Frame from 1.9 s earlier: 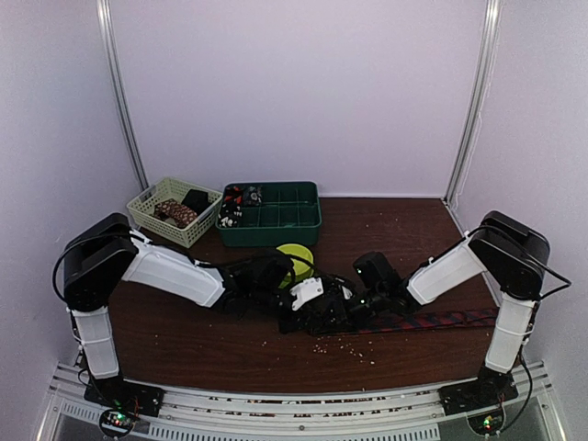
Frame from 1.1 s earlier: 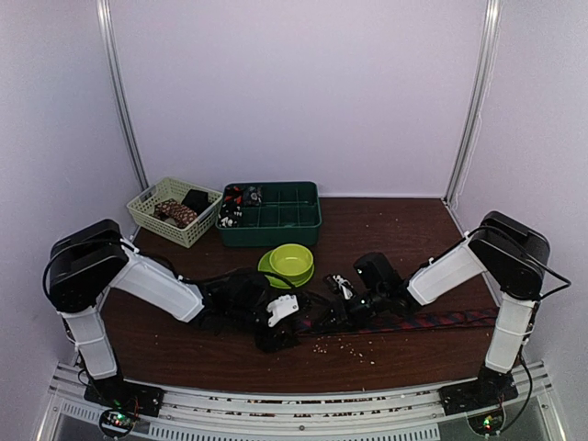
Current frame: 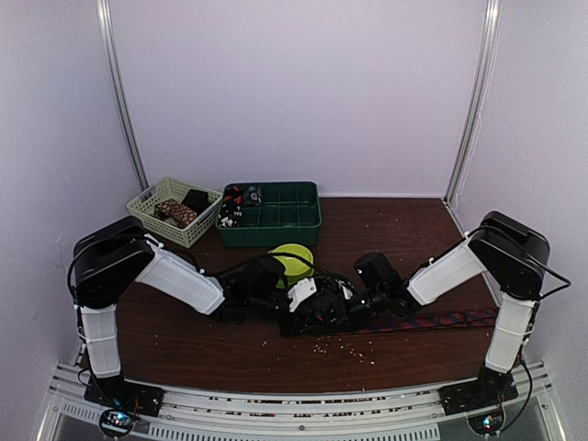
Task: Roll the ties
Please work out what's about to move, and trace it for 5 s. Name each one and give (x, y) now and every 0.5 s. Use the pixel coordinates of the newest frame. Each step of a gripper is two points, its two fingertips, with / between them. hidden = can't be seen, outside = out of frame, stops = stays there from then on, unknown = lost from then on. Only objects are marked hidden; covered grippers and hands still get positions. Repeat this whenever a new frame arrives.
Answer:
robot's left gripper: (321, 316)/(324, 328) (316, 323)/(318, 333) (315, 324)/(317, 334) (315, 324)/(316, 334) (314, 323)/(316, 334) (312, 321)/(315, 333) (323, 318)/(326, 330) (321, 323)/(324, 334) (321, 324)/(324, 335) (321, 324)/(324, 336) (305, 303)/(314, 336)
robot's right gripper: (316, 327)/(316, 327) (320, 321)/(322, 322) (328, 321)/(333, 322) (321, 320)/(326, 321) (321, 318)/(321, 318) (322, 326)/(322, 326) (321, 325)/(321, 325) (318, 324)/(321, 326) (320, 315)/(327, 319) (319, 320)/(319, 320) (324, 323)/(324, 323)

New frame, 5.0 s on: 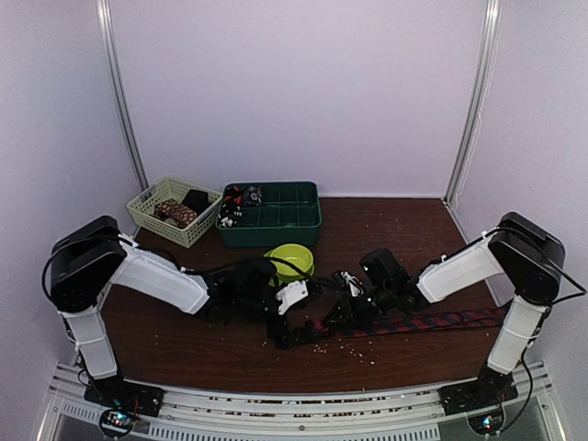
robot's left gripper: (306, 307)/(314, 339) (302, 280)/(317, 312) (315, 316)/(323, 344) (325, 326)/(327, 336) (324, 326)/(326, 337) (308, 325)/(314, 348) (318, 318)/(325, 339) (311, 329)/(314, 337) (306, 332)/(308, 340) (306, 332)/(308, 340) (305, 329)/(307, 345)
robot's right gripper: (324, 323)/(324, 323) (324, 323)/(324, 323) (324, 322)/(324, 322) (324, 322)/(329, 324) (326, 325)/(328, 326) (329, 327)/(329, 327) (328, 327)/(328, 327) (316, 330)/(316, 330) (321, 316)/(327, 318) (307, 325)/(313, 329) (310, 331)/(310, 331)

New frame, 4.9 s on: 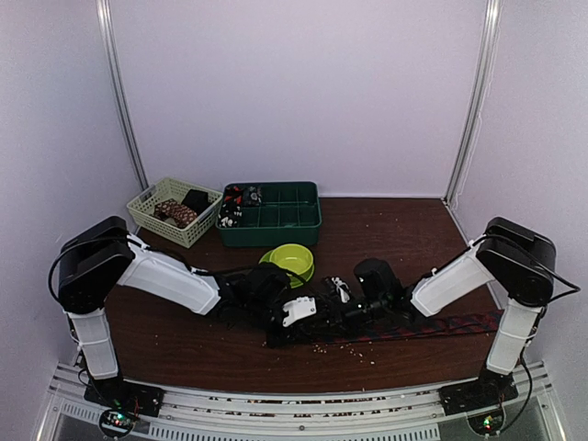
robot's left gripper: (305, 331)/(307, 342) (304, 326)/(308, 348) (311, 323)/(318, 347) (318, 332)/(321, 342) (312, 326)/(316, 346) (309, 325)/(317, 347) (314, 326)/(320, 345) (312, 325)/(320, 342) (315, 331)/(316, 338) stops
robot's right gripper: (307, 329)/(307, 329) (316, 333)/(316, 333) (317, 332)/(317, 332) (321, 331)/(321, 331) (329, 333)/(329, 333) (330, 333)/(330, 333) (328, 332)/(328, 332) (324, 333)/(324, 333) (322, 331)/(326, 333) (327, 324)/(336, 328) (321, 326)/(322, 327)

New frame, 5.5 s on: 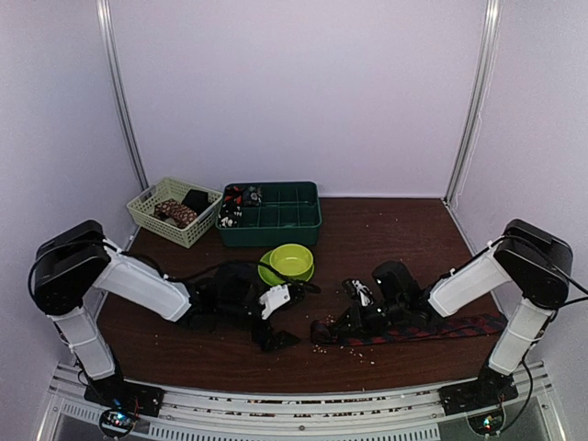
robot's left gripper: (291, 308)/(299, 341) (268, 279)/(289, 310) (294, 317)/(305, 341) (297, 324)/(309, 351) (298, 328)/(307, 345) (302, 333)/(306, 340) (300, 333)/(304, 340) (302, 336)/(305, 345) (307, 335)/(309, 344) stops
robot's right gripper: (330, 332)/(330, 332) (308, 333)/(308, 333) (305, 335)/(305, 335) (306, 335)/(306, 335) (309, 334)/(309, 334) (313, 336)/(317, 336) (317, 338)/(319, 338) (317, 336)/(319, 336) (314, 325)/(322, 328) (309, 332)/(313, 334) (311, 333)/(322, 336)

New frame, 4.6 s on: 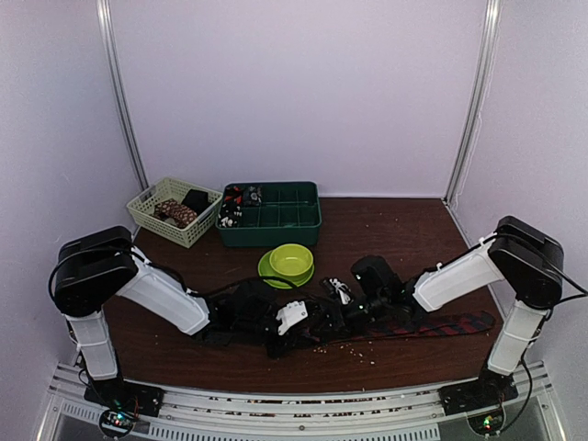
robot's left gripper: (307, 334)/(310, 344) (307, 334)/(310, 344) (307, 334)/(310, 344) (307, 334)/(310, 345) (293, 326)/(302, 352) (301, 324)/(312, 349) (312, 329)/(316, 338) (308, 330)/(311, 339) (305, 326)/(311, 343) (300, 322)/(311, 349) (317, 323)/(324, 340)
robot's right gripper: (311, 333)/(313, 334) (311, 333)/(322, 336) (306, 331)/(315, 334) (307, 332)/(307, 332) (318, 335)/(318, 335) (321, 334)/(321, 334) (321, 328)/(326, 329) (311, 322)/(321, 324) (317, 327)/(317, 327) (332, 331)/(332, 331) (324, 330)/(324, 330)

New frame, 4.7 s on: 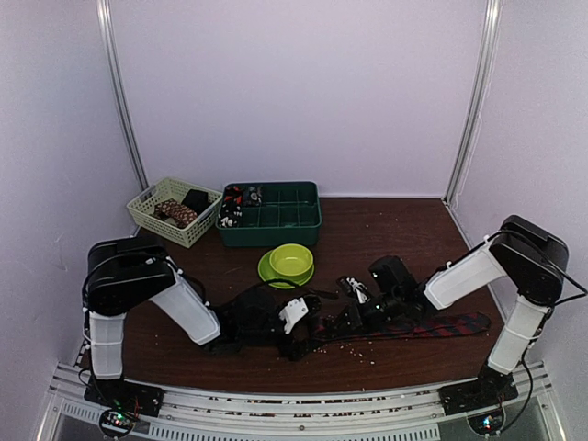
robot's left gripper: (312, 318)/(324, 344) (309, 331)/(312, 342) (307, 332)/(311, 343) (307, 332)/(311, 344) (300, 322)/(310, 349) (321, 318)/(330, 340) (331, 327)/(334, 338) (328, 330)/(330, 341) (327, 331)/(330, 342) (314, 327)/(320, 350) (310, 321)/(320, 350)
robot's right gripper: (330, 330)/(330, 330) (322, 330)/(328, 331) (306, 325)/(314, 327) (312, 329)/(312, 329) (330, 332)/(330, 332) (329, 332)/(329, 332) (328, 332)/(328, 332) (331, 321)/(338, 324) (322, 328)/(324, 329) (328, 329)/(329, 330) (335, 332)/(335, 332)

